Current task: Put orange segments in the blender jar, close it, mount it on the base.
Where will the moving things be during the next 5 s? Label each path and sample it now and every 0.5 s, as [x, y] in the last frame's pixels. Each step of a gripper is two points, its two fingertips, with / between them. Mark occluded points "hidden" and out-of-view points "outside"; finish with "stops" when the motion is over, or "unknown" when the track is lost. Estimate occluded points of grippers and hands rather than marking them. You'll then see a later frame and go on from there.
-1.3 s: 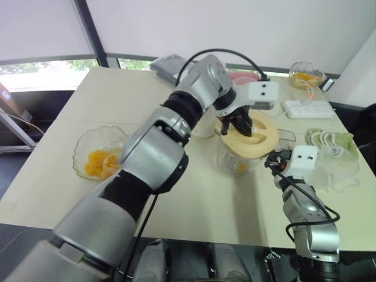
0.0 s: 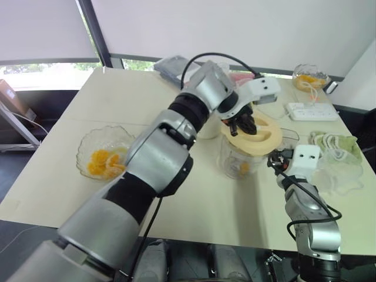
clear blender jar: [248, 150] [247, 150] [246, 149] [245, 149] [244, 148] [242, 148] [241, 147] [249, 104] [256, 61] [244, 46] [218, 56]
yellow blender lid: [251, 133] [250, 132] [249, 131] [248, 130] [246, 129] [245, 128] [243, 127] [257, 79] [272, 30] [257, 8] [223, 19]
left gripper: [254, 134]/[254, 126] [254, 134]/[254, 126] [253, 133]/[253, 126] [258, 134]/[251, 119] [254, 115]/[245, 98] [250, 97]/[239, 77] [246, 72]/[231, 52] [227, 99]/[210, 82] [208, 126]/[189, 111] [192, 140]/[172, 129] [186, 140]/[164, 129]
right gripper: [272, 152]/[278, 149] [271, 151]/[277, 149] [271, 151]/[277, 148] [270, 149]/[276, 147] [269, 148]/[276, 146] [269, 146]/[275, 145] [267, 145]/[274, 144] [277, 102]/[283, 99] [286, 59]/[292, 55] [274, 41]/[280, 37] [244, 51]/[250, 47]

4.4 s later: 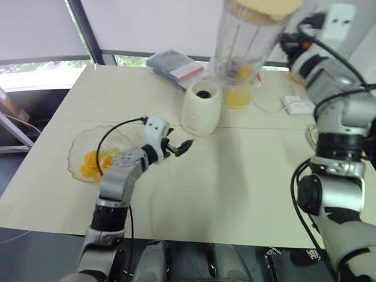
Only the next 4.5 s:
clear blender jar: [250, 43] [224, 54] [210, 58] [207, 58] [205, 59] [205, 59] [204, 62] [202, 63] [205, 64] [206, 64]
yellow blender lid: [264, 5] [230, 17] [214, 21] [210, 21] [207, 21] [207, 22] [206, 28] [202, 29] [206, 30] [206, 31]
left gripper: [193, 140]/[174, 129] [187, 140]/[166, 129] [185, 140]/[162, 130] [184, 143]/[162, 132] [184, 144]/[161, 133] [184, 144]/[161, 134] [186, 144]/[162, 133] [187, 142]/[164, 131] [189, 140]/[166, 129] [186, 134]/[164, 122]
right gripper: [280, 39]/[286, 35] [250, 49]/[256, 45] [236, 52]/[241, 49] [233, 50]/[238, 47] [231, 50]/[236, 47] [231, 50]/[236, 48] [229, 56]/[237, 53] [223, 59]/[242, 56] [225, 77]/[246, 70] [237, 100]/[258, 93]

